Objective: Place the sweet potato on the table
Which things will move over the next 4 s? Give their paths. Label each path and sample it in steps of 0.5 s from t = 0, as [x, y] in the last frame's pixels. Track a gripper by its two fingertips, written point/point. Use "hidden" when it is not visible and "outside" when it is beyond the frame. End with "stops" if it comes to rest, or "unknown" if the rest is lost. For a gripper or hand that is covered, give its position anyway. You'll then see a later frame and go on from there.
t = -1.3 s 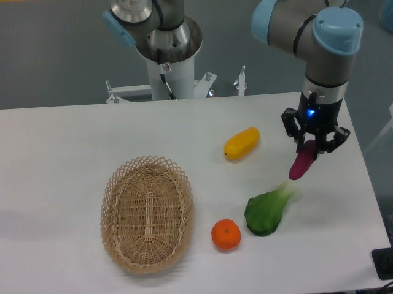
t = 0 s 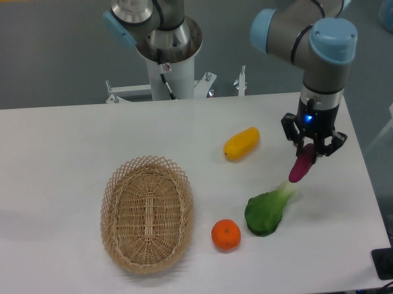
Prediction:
purple sweet potato: [302, 164] [313, 188] [319, 212] [313, 222] [313, 227] stops
gripper: [313, 159]/[298, 153] [332, 188]/[317, 182] [330, 208]/[316, 202] [324, 222]/[308, 214] [334, 225]/[304, 210] [349, 206]/[313, 192] [348, 154]/[309, 143] [360, 105]/[327, 87] [359, 103]/[330, 83]

